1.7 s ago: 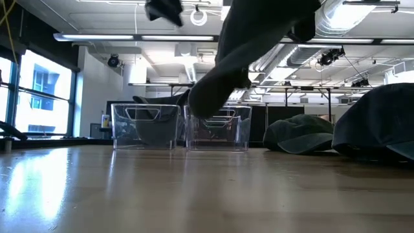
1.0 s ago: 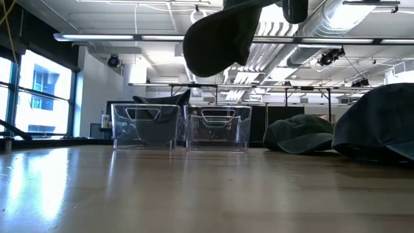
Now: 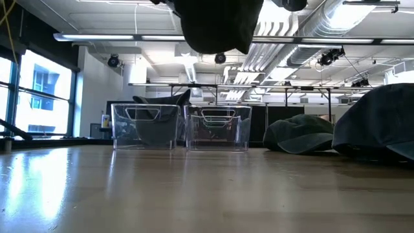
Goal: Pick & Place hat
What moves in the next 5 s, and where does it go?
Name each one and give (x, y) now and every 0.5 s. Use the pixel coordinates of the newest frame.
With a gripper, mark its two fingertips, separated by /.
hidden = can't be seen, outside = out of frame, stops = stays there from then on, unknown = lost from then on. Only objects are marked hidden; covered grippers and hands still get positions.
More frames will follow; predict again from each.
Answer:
robot's left gripper: (201, 10)/(216, 18) outside outside outside outside outside outside outside outside outside outside

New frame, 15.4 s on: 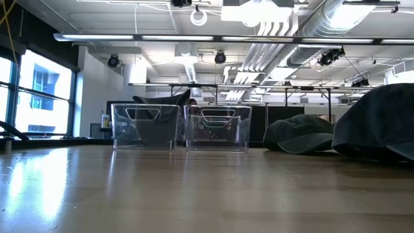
dark green baseball cap: hidden hidden hidden (222, 89) (221, 100) (218, 106) (217, 104) (215, 104) (214, 107) (213, 109) (213, 112)
robot's left gripper: outside (181, 39)/(190, 11) (146, 46)/(153, 30) (151, 49)/(156, 36) (170, 57)/(174, 48) (188, 74)/(193, 68) (197, 87)/(203, 84) (193, 92)/(196, 91) (192, 92)/(192, 92) (189, 92)/(189, 92) (187, 96)/(188, 96)
robot's right gripper: outside outside (228, 24)/(228, 25) (217, 63)/(218, 63) (221, 70)/(221, 70) (218, 78)/(218, 78) (215, 74)/(215, 75) (215, 74)/(216, 75) (232, 75)/(236, 79) (233, 91)/(240, 96) (240, 104)/(250, 105)

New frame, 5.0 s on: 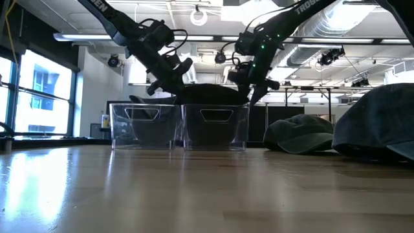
robot's left gripper: (187, 96)/(188, 96) (188, 96)/(188, 96) (189, 96)/(189, 95) (188, 96)/(188, 96) (187, 96)/(187, 96) (183, 98)/(184, 97) (184, 98)/(190, 92) (185, 93)/(191, 87) (191, 82)/(197, 76) (188, 90)/(194, 85) (192, 81)/(197, 76)
robot's right gripper: (240, 104)/(250, 105) (225, 84)/(232, 89) (218, 93)/(226, 95) (220, 86)/(227, 91) (237, 97)/(241, 101) (235, 95)/(235, 95) (230, 96)/(233, 99) (227, 93)/(233, 98) (225, 83)/(230, 89) stops

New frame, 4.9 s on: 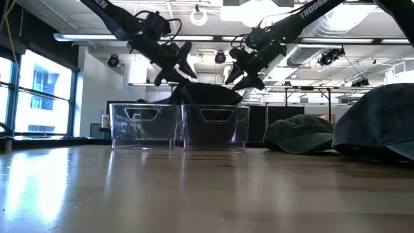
dark green baseball cap: (210, 113) (210, 113) (210, 112) (211, 112) (211, 112) (214, 115) (219, 118) stops
dark gray baseball cap: (163, 115) (165, 115) (166, 115) (166, 115) (166, 115) (166, 115) (166, 115) (165, 115) (160, 116) (155, 116) (153, 116)
robot's left gripper: (191, 82)/(196, 77) (189, 86)/(195, 81) (184, 88)/(192, 74) (178, 92)/(185, 82) (177, 90)/(186, 74) (175, 76)/(179, 68) (167, 75)/(171, 72) (152, 102)/(164, 101) (158, 105)/(161, 104) (144, 101)/(144, 101) (141, 100)/(141, 100)

